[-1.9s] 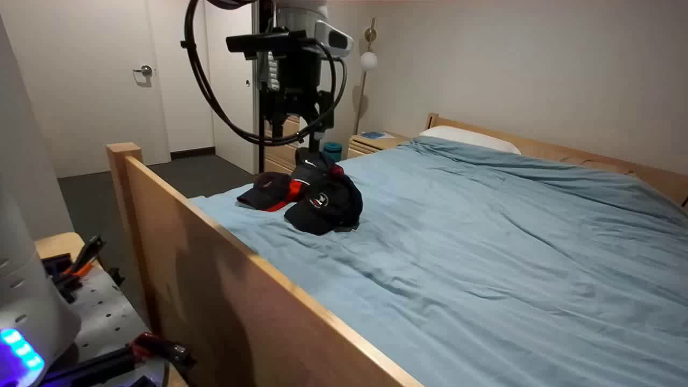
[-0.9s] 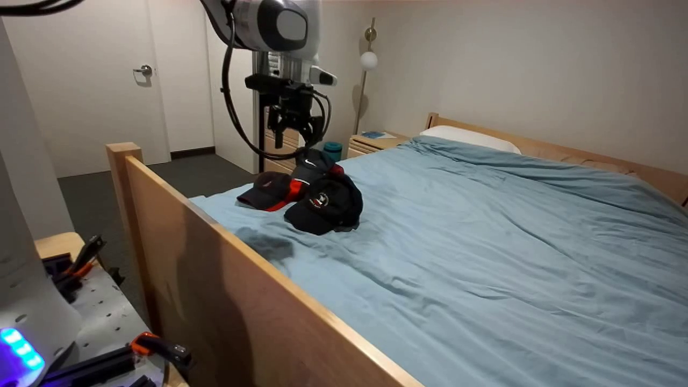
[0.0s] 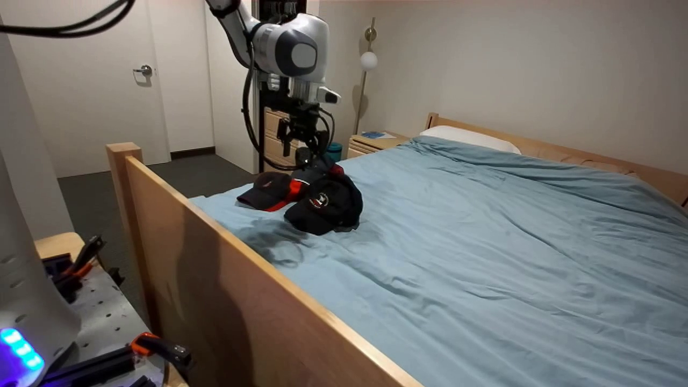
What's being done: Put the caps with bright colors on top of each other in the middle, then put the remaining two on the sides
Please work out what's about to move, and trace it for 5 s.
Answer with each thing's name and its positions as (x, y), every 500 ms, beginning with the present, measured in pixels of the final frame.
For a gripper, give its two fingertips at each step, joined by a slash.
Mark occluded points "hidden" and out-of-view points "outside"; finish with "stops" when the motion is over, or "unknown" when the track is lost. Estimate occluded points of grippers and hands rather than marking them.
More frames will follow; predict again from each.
black cap with round white logo: (326, 205) (326, 205) (327, 206) (327, 207) (328, 207) (339, 202) (370, 188) (395, 199) (395, 237) (394, 250) (394, 247)
gripper: (311, 166)/(287, 157) (331, 178)/(312, 169) (340, 189)/(322, 180) (341, 192)/(328, 184) (338, 191)/(333, 188) (338, 184)/(337, 184) (376, 160)/(375, 160) (407, 168)/(406, 168) (410, 211)/(409, 210) (403, 226)/(400, 225) (394, 205)/(381, 199)

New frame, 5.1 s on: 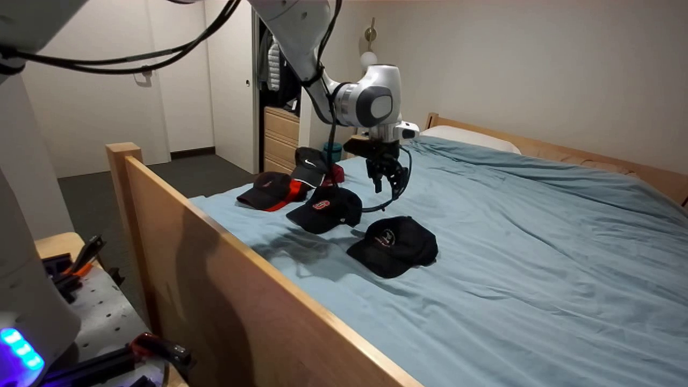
black cap with bright red stripe: (272, 191) (272, 191) (272, 191) (272, 191) (272, 191) (272, 191) (272, 191) (272, 191) (282, 183) (297, 170) (314, 181)
gripper: (394, 200)/(380, 194) (376, 167)/(355, 159) (308, 161)/(287, 152) (307, 163)/(285, 154) (289, 172)/(268, 164) (285, 186)/(264, 179) (282, 187)/(270, 183) (278, 183)/(276, 182) (282, 170)/(281, 170) (298, 154)/(297, 153) (316, 169)/(315, 168)

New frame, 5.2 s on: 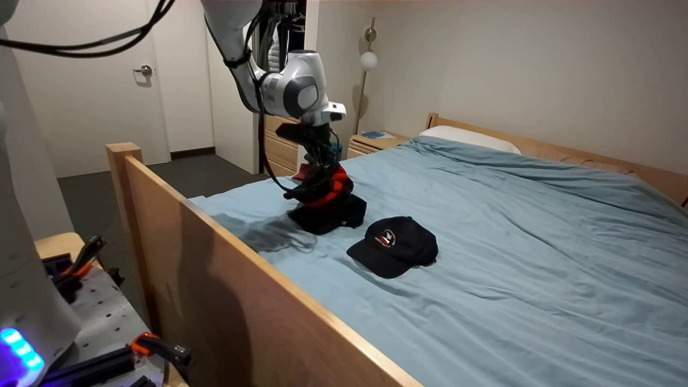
black cap with bright red stripe: (321, 187) (324, 193) (312, 202) (313, 204) (314, 202) (318, 205) stops
gripper: (325, 173)/(324, 172) (326, 181)/(325, 181) (312, 190)/(312, 189) (314, 189)/(313, 188) (314, 189)/(302, 183) (321, 197)/(316, 195) (327, 198)/(325, 198) (338, 192)/(326, 190) (322, 165)/(300, 162) (301, 145)/(278, 143) (308, 149)/(285, 149)

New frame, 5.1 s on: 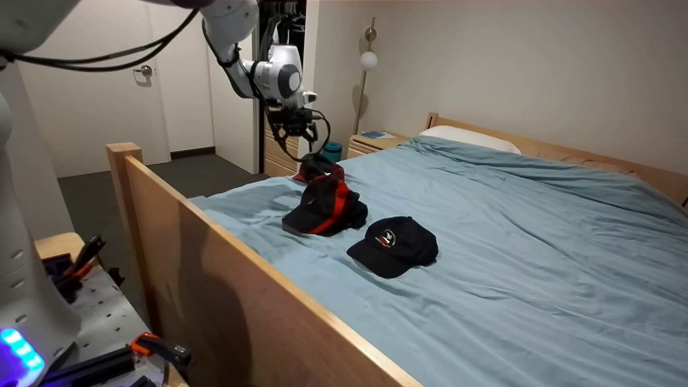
gripper: (310, 151)/(287, 151) (316, 160)/(294, 164) (319, 162)/(299, 168) (319, 165)/(309, 168) (321, 167)/(320, 167) (326, 145)/(324, 146) (294, 133)/(292, 133) (301, 146)/(288, 147) (309, 163)/(287, 165) (307, 168)/(285, 170) (311, 172)/(290, 177)

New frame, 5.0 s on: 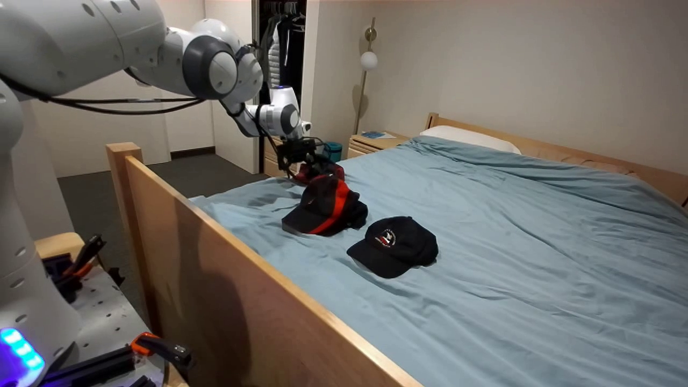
dark gray cap with white swoosh and trim: (319, 168) (319, 168) (318, 168) (317, 169) (314, 170) (302, 169) (284, 165) (289, 171) (287, 176) (281, 179) (274, 181)
gripper: (311, 172)/(290, 177) (316, 160)/(296, 166) (320, 171)/(303, 178) (317, 175)/(309, 177) (309, 179)/(308, 179) (293, 161)/(292, 161) (272, 155)/(270, 155) (277, 165)/(276, 164) (280, 164)/(278, 163) (278, 168)/(277, 168) (262, 171)/(261, 171)

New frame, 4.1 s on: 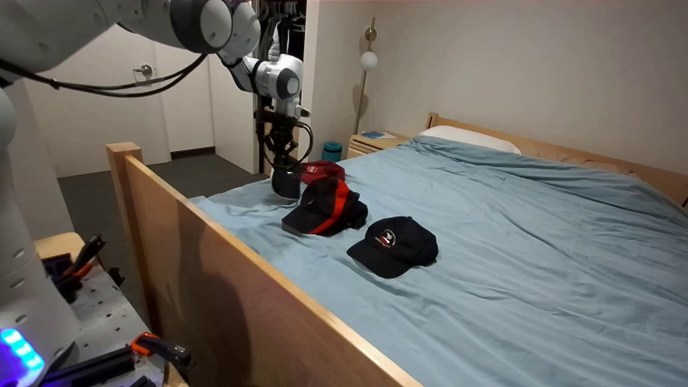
dark gray cap with white swoosh and trim: (286, 177) (279, 180) (272, 182) (269, 185) (272, 189) (276, 194) (272, 191) stops
gripper: (278, 164)/(277, 164) (275, 170)/(274, 169) (260, 171)/(259, 171) (258, 175)/(258, 175) (263, 183)/(264, 183) (275, 189)/(276, 188) (262, 185)/(267, 182) (256, 177)/(264, 171) (253, 172)/(262, 167) (279, 167)/(284, 159) (284, 167)/(288, 159)

